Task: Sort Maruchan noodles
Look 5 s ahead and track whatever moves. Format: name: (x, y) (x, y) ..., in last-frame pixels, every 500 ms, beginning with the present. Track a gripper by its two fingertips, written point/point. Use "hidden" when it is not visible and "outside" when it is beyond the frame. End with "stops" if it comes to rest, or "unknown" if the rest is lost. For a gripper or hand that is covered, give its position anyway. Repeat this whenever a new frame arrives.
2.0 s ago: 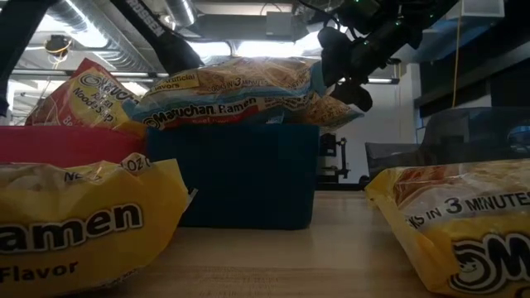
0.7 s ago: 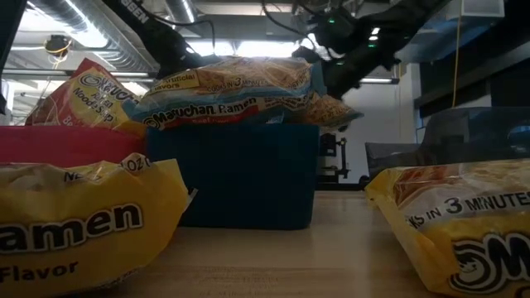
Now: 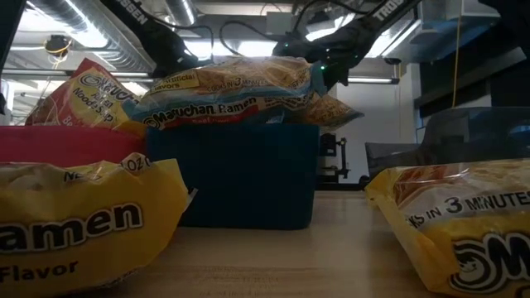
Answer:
red ramen packet: hidden hidden hidden hidden hidden hidden hidden hidden hidden (119, 18) (78, 16)
robot's left gripper: (199, 159)/(210, 155) (201, 172)/(212, 168) (204, 172)/(215, 167) (208, 180)/(218, 174) (208, 179)/(219, 172) (208, 167)/(219, 160) (170, 125)/(180, 121) (141, 115)/(152, 114) (133, 116)/(142, 115) stops
robot's right gripper: (249, 144)/(263, 153) (247, 160)/(262, 171) (240, 171)/(252, 182) (236, 167)/(248, 178) (244, 174)/(245, 174) (239, 158)/(239, 158) (225, 136)/(225, 136) (198, 70)/(198, 70) outside outside outside

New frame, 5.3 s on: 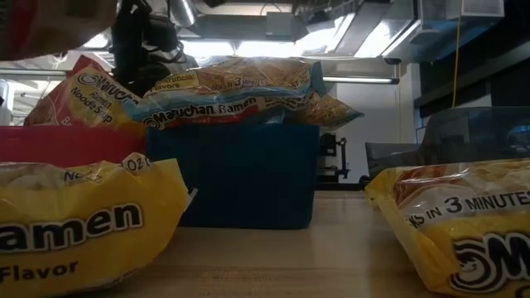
red ramen packet: (54, 15) (54, 23) (43, 30) (56, 70) (70, 79) (62, 114) (61, 109) (62, 104) (60, 103) (58, 103) (56, 112)
robot's right gripper: outside outside outside (90, 5)/(90, 5) (102, 29)/(102, 29) (115, 92)/(115, 92) (98, 71)/(113, 92) outside/(98, 11) (101, 45)/(116, 71) (107, 85)/(114, 96) (108, 105)/(115, 114)

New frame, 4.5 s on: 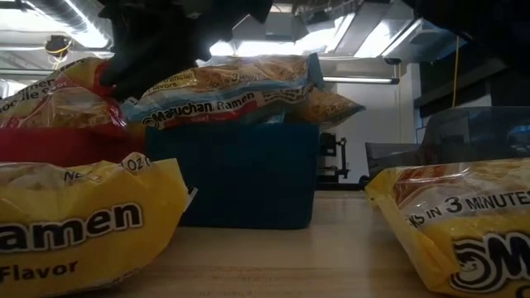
red ramen packet: hidden hidden hidden hidden hidden hidden hidden hidden hidden (197, 84) (154, 39)
robot's left gripper: (136, 116)/(145, 115) (136, 116)/(145, 115) (136, 116)/(145, 115) (130, 117)/(139, 116) (128, 117)/(138, 116) (133, 116)/(142, 115) (133, 116)/(143, 115) (133, 116)/(143, 115) (131, 116)/(140, 116) (120, 115)/(129, 117) (120, 115)/(129, 117)
robot's right gripper: (107, 85)/(114, 96) (108, 105)/(115, 114) (93, 111)/(101, 119) (172, 41)/(176, 48) (254, 120)/(258, 121) (260, 148)/(263, 149) (269, 158)/(279, 162) (265, 170)/(272, 174) (254, 163)/(254, 163) (222, 82)/(222, 82) outside

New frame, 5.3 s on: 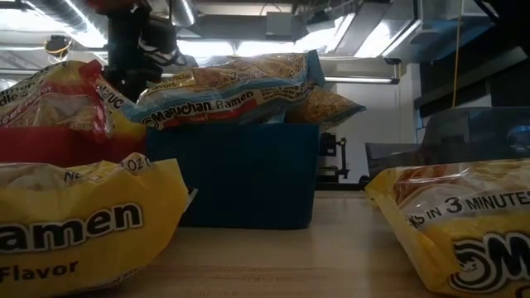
red ramen packet: (51, 106) (51, 106) (45, 113) (37, 119) (30, 122) (30, 122) (30, 122) (30, 122) (30, 122) (29, 124) (27, 125)
red ramen packet: (118, 0) (76, 2) (69, 51) (69, 76) (71, 79) (73, 81) (72, 82) (70, 83) (70, 83) (72, 92) (71, 100)
robot's right gripper: outside outside (102, 22)/(102, 22) (107, 66)/(107, 66) (111, 88)/(112, 90) (102, 44)/(119, 78) (82, 9)/(102, 45) (86, 27)/(98, 46) (71, 23)/(72, 25) (66, 67)/(66, 68) (69, 93)/(70, 94)

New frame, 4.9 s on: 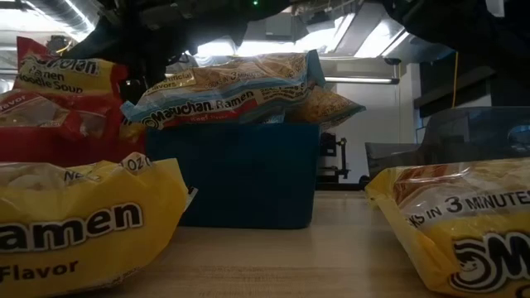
red ramen packet: (70, 98) (79, 108) (79, 106) stops
robot's left gripper: (128, 115)/(136, 116) (125, 116)/(134, 117) (125, 115)/(134, 116) (125, 115)/(134, 116) (94, 111)/(101, 109) (142, 95)/(146, 84) (196, 30)/(194, 9) (231, 89)/(233, 74) (239, 95)/(240, 81) (247, 104)/(246, 88) (249, 121)/(248, 109)
robot's right gripper: (68, 91)/(69, 92) (92, 118)/(93, 118) (94, 83)/(95, 84) (143, 16)/(143, 17) (293, 33)/(293, 34) (333, 41)/(333, 42) (331, 63)/(331, 64) (327, 77)/(327, 77) (316, 82)/(319, 103) (305, 83)/(308, 102) (298, 99)/(303, 118)

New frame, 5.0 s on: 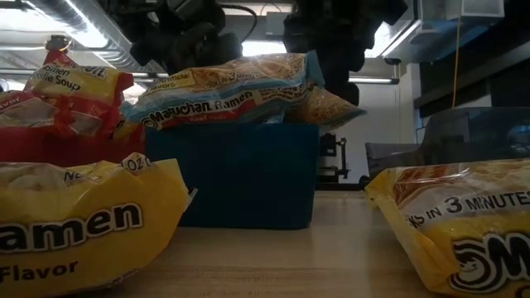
blue plastic bin: (234, 175) (242, 175) (264, 175) (283, 175) (286, 175) (292, 175) (288, 175) (279, 175) (258, 175) stops
light blue ramen packet: (225, 90) (238, 88) (268, 87) (295, 87) (298, 87) (303, 87) (294, 85) (279, 80) (255, 78) stops
light blue ramen packet: (301, 106) (305, 108) (279, 108) (249, 108) (248, 108) (257, 111) (250, 109) (244, 108) (277, 108) stops
yellow ramen packet: (480, 228) (480, 228) (475, 226) (470, 225) stops
robot's left gripper: (249, 121)/(248, 109) (245, 116)/(243, 107) (240, 89)/(240, 89) (240, 59)/(240, 59) (233, 70)/(233, 70) (232, 98)/(232, 98) (224, 113)/(224, 113) (225, 113)/(225, 109) (224, 86)/(224, 78) (233, 59)/(234, 50) (214, 36)/(212, 25)
robot's right gripper: (298, 99)/(303, 118) (299, 105)/(302, 112) (298, 112)/(298, 113) (295, 111)/(295, 112) (283, 99)/(283, 99) (287, 104)/(288, 104) (284, 120)/(285, 120) (285, 111)/(286, 114) (288, 93)/(292, 114) (290, 68)/(295, 87) (292, 59)/(296, 80)

